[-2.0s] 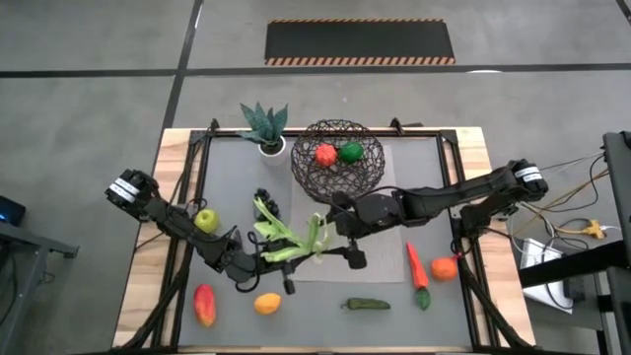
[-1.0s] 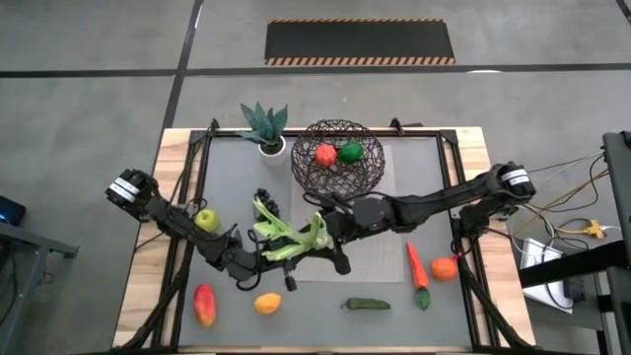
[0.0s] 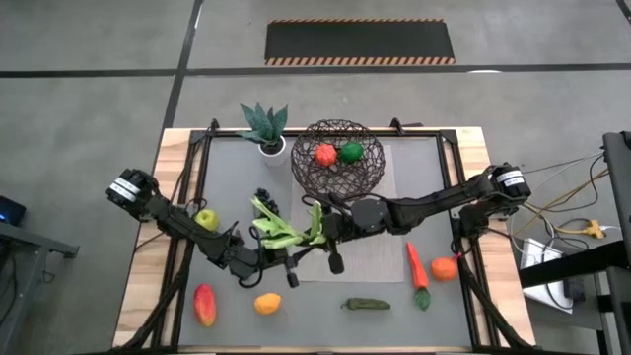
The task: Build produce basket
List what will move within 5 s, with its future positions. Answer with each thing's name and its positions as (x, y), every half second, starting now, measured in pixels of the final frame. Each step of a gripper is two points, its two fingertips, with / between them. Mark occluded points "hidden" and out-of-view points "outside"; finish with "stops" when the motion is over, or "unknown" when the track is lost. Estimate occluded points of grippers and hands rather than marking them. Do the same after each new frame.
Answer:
celery bunch: (293, 230) (296, 222) (313, 192) (331, 146) (338, 126) stops
robot's left gripper: (314, 237)/(316, 244) (311, 230)/(317, 248) (302, 224)/(308, 243) (295, 218)/(301, 237) (290, 221)/(294, 240) (283, 219)/(287, 238) stops
robot's right gripper: (296, 240)/(296, 239) (300, 235)/(300, 233) (316, 212)/(316, 210) (335, 158)/(336, 156) (335, 126)/(336, 125) (331, 124)/(332, 123) (338, 121)/(339, 121) (334, 122)/(343, 120) (331, 118)/(346, 113) (334, 105)/(350, 99) (341, 89)/(358, 83)

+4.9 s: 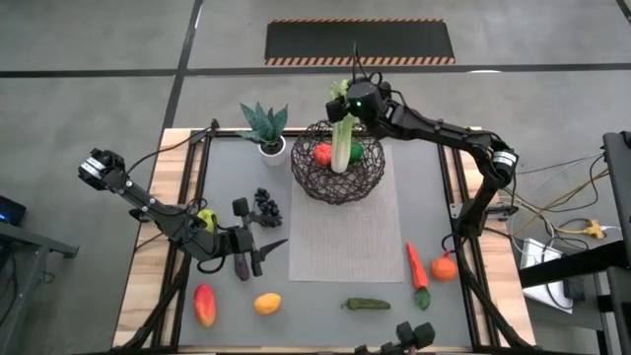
robot's left gripper: (282, 219)/(287, 238) (282, 219)/(287, 238) (282, 219)/(287, 238) (282, 220)/(287, 239) (281, 225)/(286, 242) (263, 254)/(273, 262) (232, 249)/(246, 255) (231, 252)/(246, 256) (235, 254)/(246, 257) (239, 254)/(245, 255) (258, 247)/(262, 251)
robot's right gripper: (341, 92)/(357, 86) (341, 70)/(359, 63) (338, 101)/(352, 90) (332, 189)/(337, 174) (339, 255)/(339, 239) (340, 271)/(337, 255) (339, 271)/(336, 256) (338, 272)/(334, 257) (335, 274)/(332, 259) (335, 274)/(332, 259) (330, 274)/(328, 258)

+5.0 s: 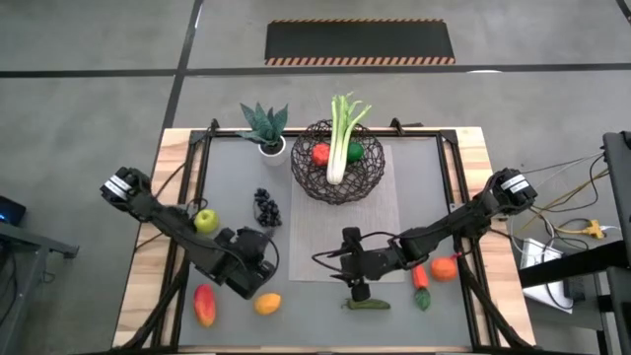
purple eggplant: hidden (287, 254) (295, 258) (298, 255) (304, 245) (347, 180) (363, 161) (367, 157) stops
robot's left gripper: (258, 247)/(262, 251) (290, 254)/(292, 262) (295, 253)/(297, 261) (298, 251)/(300, 259) (296, 246)/(300, 262) (292, 240)/(295, 256) (287, 233)/(290, 248) (284, 232)/(288, 248) (285, 232)/(288, 248) (284, 232)/(289, 248) (287, 240)/(292, 254)
robot's right gripper: (330, 274)/(328, 258) (309, 258)/(310, 237) (303, 264)/(302, 245) (302, 251)/(302, 250) (304, 247)/(304, 245) (346, 168)/(347, 167) (372, 137)/(373, 136) (367, 143)/(372, 141) (370, 136)/(379, 133) (355, 169)/(360, 162) (352, 239)/(353, 228)

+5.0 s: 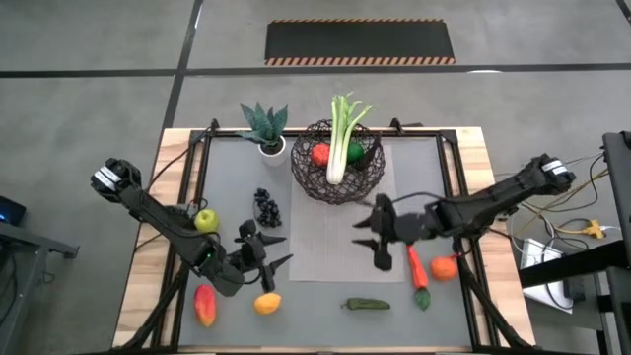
green apple: (206, 221) hidden hidden hidden hidden hidden hidden (222, 219) (226, 217) hidden hidden
robot's left gripper: (287, 240)/(292, 254) (237, 221)/(247, 225) (204, 215)/(206, 216) (209, 219)/(209, 219) (230, 224)/(230, 224) (215, 222)/(226, 233) (205, 218)/(219, 233) (209, 218)/(222, 231) (220, 224)/(227, 232) (216, 218)/(231, 230) (220, 211)/(237, 223)
robot's right gripper: (352, 239)/(353, 228) (345, 259)/(344, 249) (340, 262)/(340, 254) stops

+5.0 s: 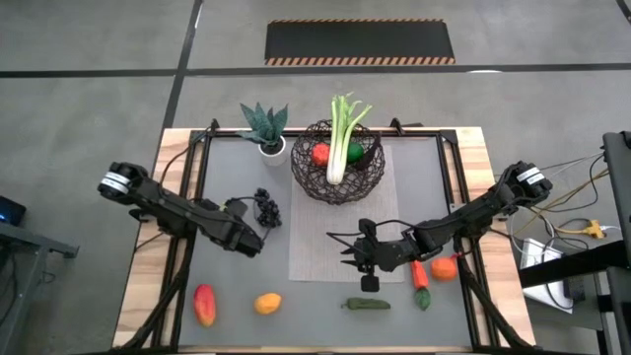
green apple: hidden hidden (261, 219) (294, 255) (301, 262) (301, 262) (305, 253) (328, 210) (355, 163) (354, 172) (354, 174)
robot's left gripper: (220, 211)/(237, 223) (222, 213)/(235, 222) (255, 217)/(265, 228) (294, 252)/(299, 271) (295, 253)/(300, 272) (295, 252)/(300, 271) (294, 247)/(301, 273) (286, 237)/(292, 262) (278, 230)/(285, 255) stops
robot's right gripper: (341, 261)/(341, 256) (341, 261)/(341, 256) (334, 263)/(334, 251) (312, 276)/(311, 249) (307, 272)/(307, 252) (307, 269)/(307, 254) (308, 267)/(308, 252) (327, 209)/(333, 198) (353, 163)/(363, 158) (351, 168)/(361, 163) (348, 169)/(364, 161)

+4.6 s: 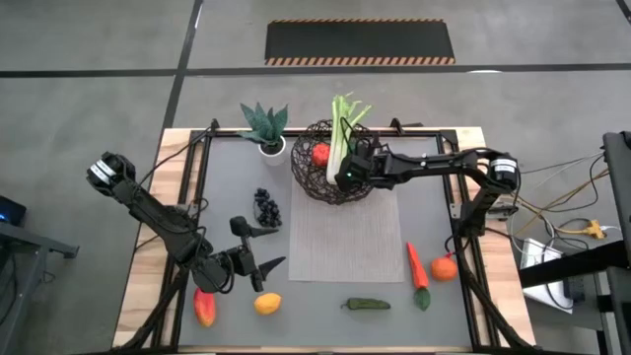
yellow-orange lemon: (267, 304) (267, 304) (267, 304) (267, 304) (272, 298) (279, 290) (289, 284) (305, 280) (312, 277) stops
robot's left gripper: (279, 231)/(285, 256) (278, 231)/(285, 256) (281, 236)/(289, 261) (288, 280)/(291, 304) (262, 293)/(267, 316) (266, 291)/(268, 303) (289, 270)/(292, 285) (311, 269)/(313, 285) (312, 262)/(314, 279) (312, 262)/(314, 278) (310, 255)/(314, 275)
robot's right gripper: (350, 169)/(360, 164) (349, 168)/(365, 160) (343, 209)/(354, 190) (347, 251)/(352, 227) (349, 253)/(354, 230) (344, 257)/(349, 234) (335, 275)/(335, 250) (322, 292)/(318, 266) (317, 288)/(314, 267) (315, 282)/(314, 269) (314, 278)/(313, 266)

